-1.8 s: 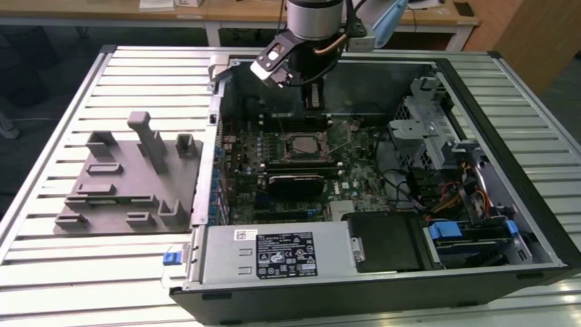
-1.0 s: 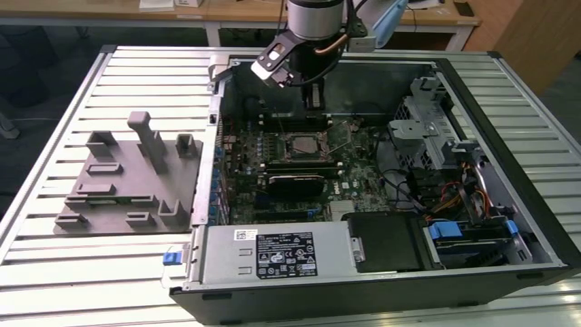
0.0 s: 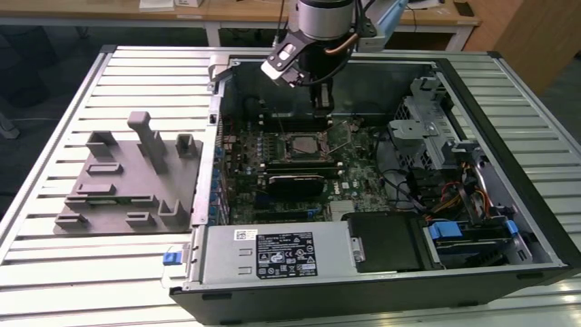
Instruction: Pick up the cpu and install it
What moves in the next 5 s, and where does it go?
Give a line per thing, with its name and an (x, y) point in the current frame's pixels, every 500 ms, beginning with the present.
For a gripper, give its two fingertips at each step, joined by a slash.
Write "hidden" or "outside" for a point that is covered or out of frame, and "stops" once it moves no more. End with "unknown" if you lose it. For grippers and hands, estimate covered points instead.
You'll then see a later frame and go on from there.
gripper: (317, 124)/(317, 123) (322, 123)/(322, 123) (327, 123)/(327, 123) (333, 123)/(333, 123) (340, 123)/(340, 123) (346, 123)/(346, 122) (351, 122)/(351, 122) (353, 122)/(353, 122) (355, 122)/(355, 122) (358, 124)/(358, 124) (358, 127)/(358, 126)

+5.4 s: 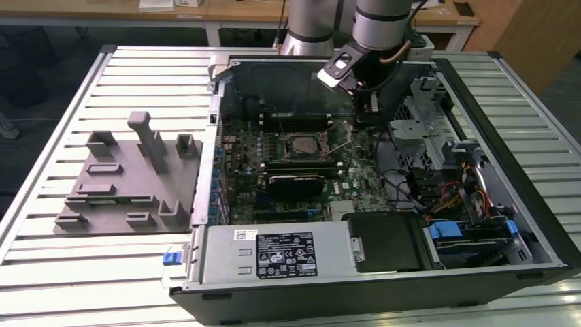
metal CPU socket retention plate: (339, 137) (339, 137) (339, 137) (338, 137) (338, 137) (337, 136) (332, 136) (328, 135) (323, 134) (316, 139) (308, 144)
gripper: (359, 128)/(359, 127) (358, 130)/(358, 130) (358, 131)/(358, 130) (357, 131)/(357, 130) (355, 131)/(355, 130) (353, 131)/(353, 130) (350, 131)/(350, 130) (345, 131)/(345, 131) (340, 131)/(340, 131) (334, 131)/(334, 131) (329, 131)/(329, 131)

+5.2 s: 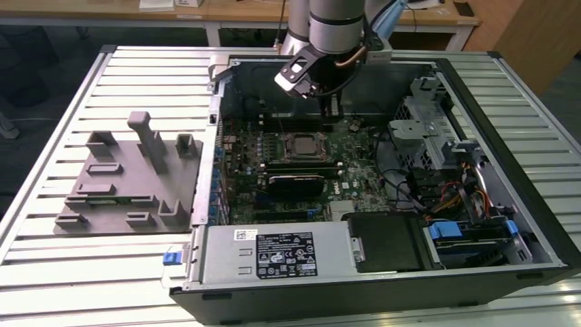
gripper: (327, 131)/(327, 131) (323, 131)/(323, 131) (319, 131)/(319, 131) (319, 133)/(319, 133) stops

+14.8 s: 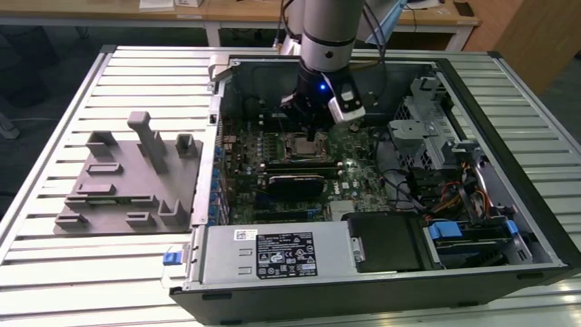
gripper: (310, 138)/(310, 138) (310, 139)/(310, 139) (307, 141)/(306, 141) (303, 143)/(303, 143) (302, 143)/(301, 143) (301, 144)/(300, 144) (297, 144)/(297, 144) (292, 144)/(292, 144) stops

